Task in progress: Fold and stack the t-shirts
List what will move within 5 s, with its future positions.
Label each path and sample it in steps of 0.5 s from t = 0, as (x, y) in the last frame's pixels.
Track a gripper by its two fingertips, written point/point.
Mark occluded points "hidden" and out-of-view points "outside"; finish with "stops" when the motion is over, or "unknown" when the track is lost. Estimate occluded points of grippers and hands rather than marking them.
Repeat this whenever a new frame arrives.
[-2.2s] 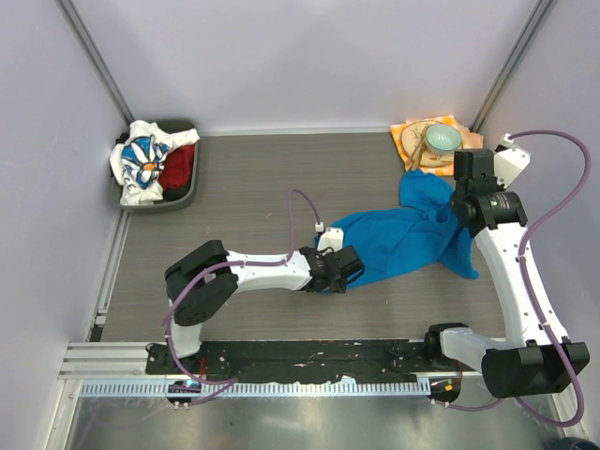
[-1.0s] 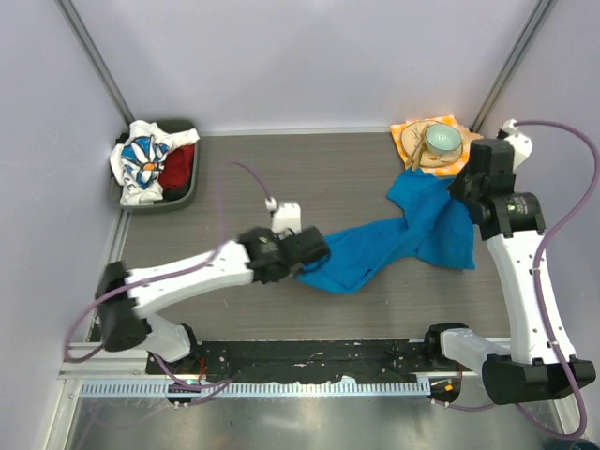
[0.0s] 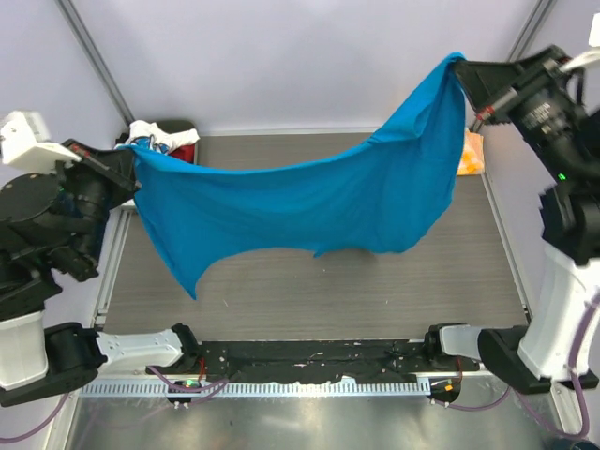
blue t-shirt: (314, 195) (323, 173) (319, 143) (298, 130) (301, 152) (304, 154) (311, 159) (306, 125) (294, 98) (305, 162) (322, 196)
robot's left gripper: (136, 146)/(136, 146) (257, 128)/(257, 128) (213, 66)/(213, 65) (201, 78)/(201, 78) (212, 100)/(212, 100) (143, 55)/(144, 55) (190, 42)/(191, 42) (204, 16)/(204, 16) (187, 41)/(187, 41) (234, 172)/(234, 172) (232, 229)/(232, 229)
robot's right gripper: (453, 61)/(453, 61) (393, 71)/(393, 71) (383, 44)/(383, 44) (367, 63)/(367, 63) (373, 58)/(373, 58) (447, 7)/(448, 7) outside outside outside (392, 166)/(392, 166) (396, 193)/(396, 193)

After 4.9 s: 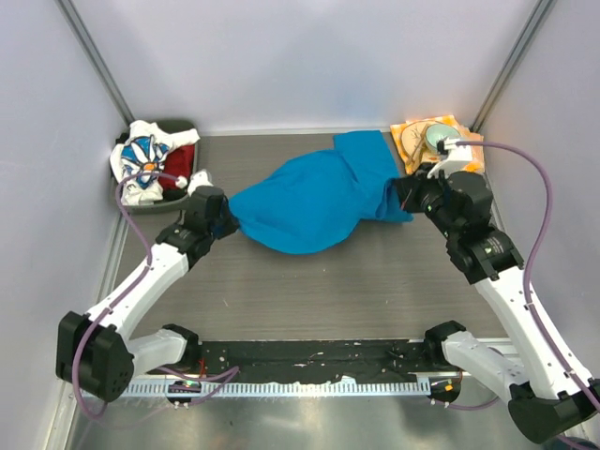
blue t-shirt: (322, 194) (323, 208) (323, 218) (323, 218) (326, 222) (344, 244) (349, 252) (349, 252) (348, 253) (349, 254) (355, 256)
robot's left gripper: (235, 219)/(235, 218) (211, 255)/(239, 238) (236, 205)/(266, 191) (235, 199)/(260, 184) (242, 216)/(265, 201) (258, 242)/(285, 229) (265, 207)/(294, 194) (235, 227)/(261, 213) (219, 239)/(244, 222) stops
robot's right gripper: (397, 180)/(397, 180) (394, 218)/(426, 222) (354, 185)/(383, 191) (331, 159)/(357, 165) (331, 191)/(356, 197) (361, 223)/(389, 229) (342, 197)/(370, 203) (283, 201)/(309, 202) (264, 213)/(288, 213) (290, 227)/(306, 225) (314, 232)/(314, 232)

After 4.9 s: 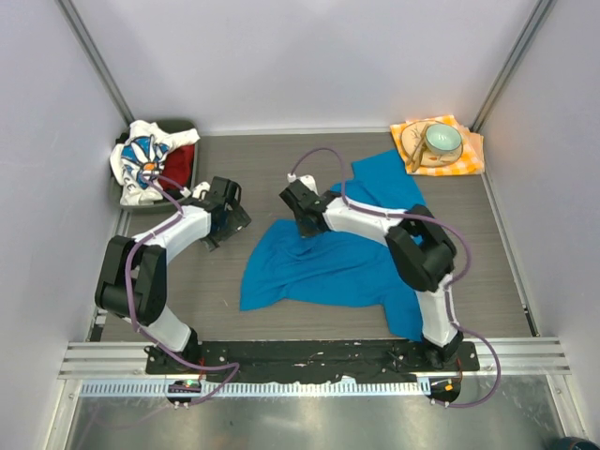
blue t-shirt: (352, 256) (361, 255) (361, 256) (361, 259) (354, 251) (332, 224) (325, 209) (328, 207) (328, 207) (328, 207) (324, 203)
robot's left gripper: (218, 244)/(242, 225) (221, 246)/(244, 227) (258, 226)/(284, 211) (292, 229)/(317, 220) (318, 238)/(324, 236) (281, 205)/(281, 205) (226, 162)/(243, 147) (237, 204)/(264, 187) (229, 249)/(255, 232) (240, 227)/(265, 210) (247, 230)/(271, 215)
robot's right gripper: (309, 231)/(309, 231) (336, 264)/(369, 255) (342, 204)/(373, 206) (352, 197)/(379, 204) (358, 202)/(363, 203) (339, 168)/(340, 168) (335, 159)/(362, 165) (387, 181)/(419, 191) (386, 231)/(415, 243) (367, 226)/(393, 236) (360, 223)/(384, 232)

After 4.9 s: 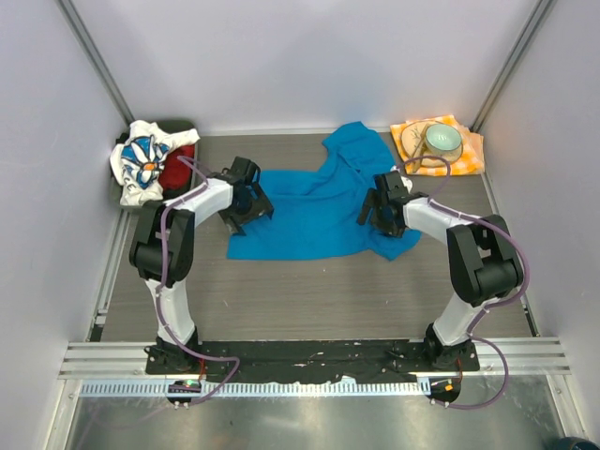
blue t-shirt: (326, 206) (319, 193) (315, 189) (316, 189) (316, 189) (315, 190) (314, 191) (313, 191) (313, 191) (312, 190) (311, 167)
robot's left gripper: (246, 232)/(270, 217) (242, 219)/(265, 203) (222, 208)/(244, 190) (209, 236)/(232, 218) (212, 238)/(228, 227) (215, 235)/(221, 231) (217, 232)/(217, 231) (211, 230)/(211, 230) (212, 231)/(212, 230) (210, 226)/(210, 226) (194, 160)/(194, 160)
robot's right gripper: (361, 224)/(386, 233) (354, 209)/(378, 219) (353, 207)/(380, 215) (379, 218)/(410, 225) (385, 224)/(416, 231) (386, 227)/(416, 235) (395, 232)/(425, 242) (391, 237)/(417, 248) (393, 232)/(402, 235) (395, 231)/(395, 231) (380, 141)/(380, 141)

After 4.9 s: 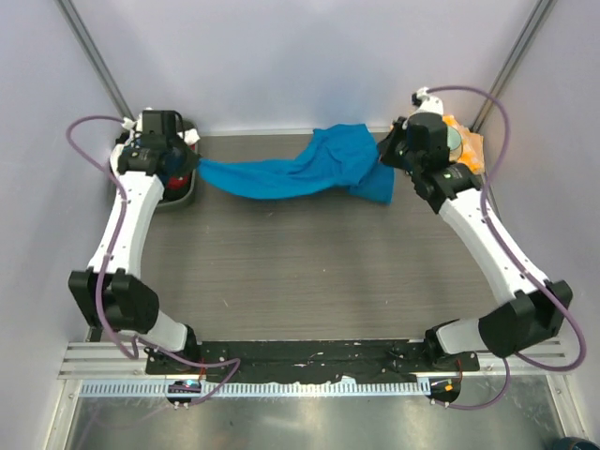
blue t-shirt: (317, 169) (278, 159) (300, 196) (288, 146) (314, 111) (327, 170) (323, 201) (320, 216) (318, 224) stops
robot's left gripper: (196, 164)/(196, 164) (137, 94)/(137, 94) (158, 80)/(158, 80) (177, 44)/(177, 44) (171, 45)/(171, 45) (219, 189)/(219, 189) (212, 230)/(212, 230) (187, 248)/(213, 226) (206, 197)/(231, 176) (225, 192)/(249, 175) (232, 194)/(256, 179)
robot's right gripper: (380, 146)/(380, 146) (454, 68)/(454, 68) (446, 40)/(446, 40) (385, 16)/(385, 16) (448, 22)/(448, 22) (397, 207)/(397, 207) (401, 223)/(401, 223) (382, 247)/(411, 247) (354, 190)/(387, 195) (357, 181)/(386, 190) (349, 181)/(376, 189)

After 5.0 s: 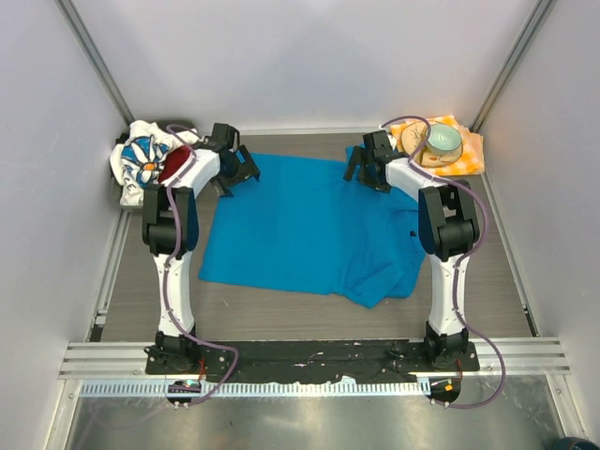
blue t-shirt: (318, 224) (316, 218) (306, 200) stops
robot's left gripper: (233, 194)/(257, 179) (227, 190)/(250, 174) (215, 172)/(235, 154) (207, 174)/(228, 153) (206, 214)/(230, 193) (204, 241)/(229, 220) stops
robot's right gripper: (348, 180)/(374, 188) (340, 167)/(365, 175) (332, 151)/(356, 159) (353, 155)/(382, 162) (376, 223)/(400, 228) (376, 235)/(394, 239) (383, 237)/(389, 238) (390, 235)/(390, 235) (390, 232)/(398, 234) (379, 239)/(391, 241) (380, 242)/(385, 243)

